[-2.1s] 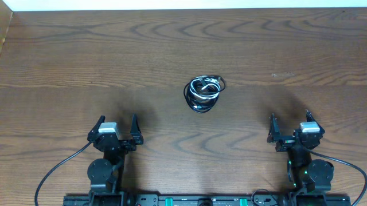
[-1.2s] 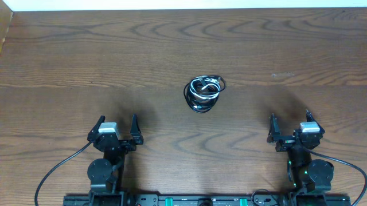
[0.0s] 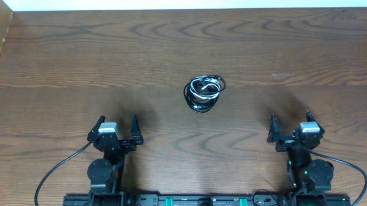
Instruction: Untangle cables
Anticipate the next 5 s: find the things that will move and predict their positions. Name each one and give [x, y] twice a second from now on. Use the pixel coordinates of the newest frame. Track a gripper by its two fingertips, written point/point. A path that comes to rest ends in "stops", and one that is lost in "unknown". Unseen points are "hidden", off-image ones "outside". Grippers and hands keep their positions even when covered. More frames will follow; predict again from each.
left gripper: [103, 116]/[135, 113] [108, 109]/[141, 114] [116, 102]/[148, 114] [140, 93]/[155, 108] [163, 83]/[161, 103] [182, 76]/[165, 98] [183, 78]/[161, 97] [184, 80]/[156, 96] [185, 80]/[155, 96] [184, 80]/[154, 96] [182, 82]/[150, 95]
right gripper: [273, 113]/[307, 110] [273, 113]/[307, 110] [273, 113]/[307, 110] [273, 113]/[307, 110] [273, 113]/[307, 110] [271, 115]/[305, 110] [263, 121]/[292, 108] [254, 127]/[280, 107] [260, 119]/[284, 99] [265, 106]/[288, 91] [245, 93]/[271, 89]

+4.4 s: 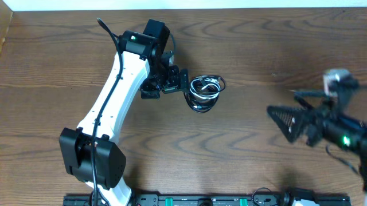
white cable: [205, 88] [205, 88] [205, 88] [205, 88] [205, 88] [205, 88] [205, 90] [205, 92] [208, 81] [212, 67] [194, 75]
long black cable: [204, 93] [204, 93] [204, 93] [204, 93] [204, 93] [204, 93] [204, 94] [204, 94] [209, 80] [214, 63] [201, 68]
short black cable: [202, 96] [202, 96] [202, 96] [202, 96] [202, 96] [202, 96] [202, 96] [202, 97] [211, 96] [223, 96] [214, 93]
left gripper: [185, 80]/[155, 96] [182, 82]/[151, 95] [180, 83]/[147, 95] stops
right gripper: [268, 109]/[291, 91] [249, 96]/[274, 89] [230, 82]/[257, 87] [221, 80]/[242, 90] [218, 81]/[239, 90] [217, 82]/[234, 91] [218, 83]/[230, 90] [218, 83]/[226, 89] [214, 61]/[219, 62] [209, 33]/[211, 29] [209, 45]/[210, 41]

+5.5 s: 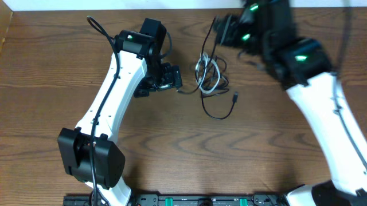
white cable: [207, 73] [208, 74] [208, 74] [205, 82] [207, 92] [217, 98] [211, 96] [213, 93] [221, 103] [225, 102] [225, 101]
long black cable: [206, 63] [207, 62] [209, 60] [205, 63] [205, 71] [211, 80] [204, 77] [204, 81] [217, 83] stops
short black cable: [216, 90] [216, 90] [216, 89] [214, 91] [212, 94] [210, 98] stops
left gripper: [179, 84]/[146, 94] [182, 83]/[151, 95] [185, 82]/[157, 96] [181, 85]/[162, 95] [177, 87]/[163, 95] [183, 83]/[165, 96] [200, 75]/[186, 88] [193, 75]/[190, 77] [192, 69]/[190, 72] [198, 67]/[196, 76] [209, 69]/[205, 90]
right gripper: [214, 27]/[216, 23] [214, 23]/[216, 19] [214, 19]/[216, 15] [206, 22]/[207, 18] [206, 33]/[207, 29] [214, 45]/[215, 41] [193, 43]/[194, 39] [191, 53]/[192, 50] [231, 56]/[233, 52] [231, 56]/[233, 54] [213, 56]/[217, 59]

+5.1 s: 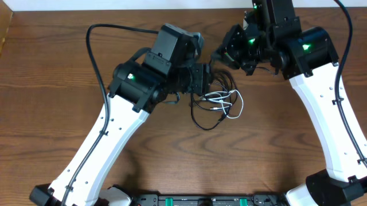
long black cable: [217, 86] [214, 87] [209, 89] [205, 90] [205, 92] stops
left gripper: [210, 70]/[206, 92] [205, 71]/[203, 87] [198, 76]/[198, 81] [191, 79]/[191, 83] [190, 83]/[190, 87] [190, 83]/[190, 87] stops
right gripper: [211, 55]/[214, 60] [216, 61]/[230, 68] [226, 75]/[253, 86] [214, 88]/[239, 96] [213, 93]/[232, 100] [218, 92]/[229, 97] [226, 82]/[238, 86] [226, 89]/[244, 94] [224, 98]/[242, 104] [222, 100]/[237, 107] [223, 98]/[232, 103]

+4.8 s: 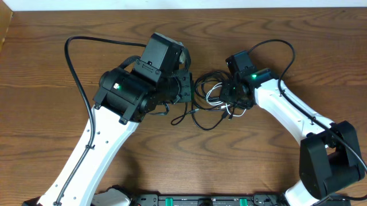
white cable: [226, 100] [226, 98] [241, 60] [233, 79] [241, 88] [252, 69] [251, 40] [219, 74] [207, 88] stops
long black cable: [205, 93] [205, 93] [206, 86] [203, 92] [191, 92] [189, 87] [198, 72] [188, 91] [185, 98] stops
short black cable: [212, 98] [212, 98] [210, 92] [214, 90] stops
left gripper: [189, 86]/[189, 90] [189, 86]/[189, 90] [189, 86]/[189, 90] [175, 91]/[173, 95] [133, 89]/[130, 93] [114, 90]/[112, 94] stops
right gripper: [222, 100]/[233, 105] [225, 96]/[231, 100] [238, 35]/[240, 31] [247, 50]/[249, 46] [259, 76]/[263, 76] [264, 46]/[266, 42] [292, 16]/[294, 10] [259, 37]/[263, 27] [214, 58]/[232, 53] [195, 72]/[214, 75] [197, 80]/[209, 85]

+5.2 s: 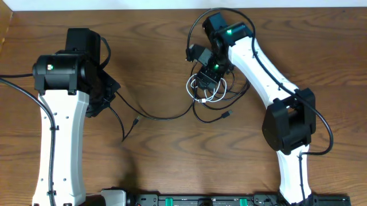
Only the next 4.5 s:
white cable: [207, 88] [222, 69] [238, 50] [246, 35] [225, 33] [268, 49] [234, 27] [298, 45] [256, 51] [233, 62]
long black cable: [185, 98] [187, 94] [189, 89] [189, 86] [184, 89] [187, 92] [185, 90] [198, 94] [206, 107] [203, 108]
left gripper: [113, 92]/[111, 95] [114, 92]/[111, 96] [114, 93]/[112, 96] [115, 93]/[112, 97] [115, 93]/[112, 97] [115, 93]/[112, 97] [115, 93]/[112, 97] [117, 92]/[112, 100] [161, 91]/[151, 102] [196, 88]/[195, 92]
right gripper: [198, 84]/[210, 88] [225, 56]/[233, 58] [252, 29]/[257, 27] [268, 7]/[270, 3] [241, 10]/[242, 6] [306, 11]/[308, 7] outside outside [287, 4]/[290, 1] [240, 20]/[243, 19]

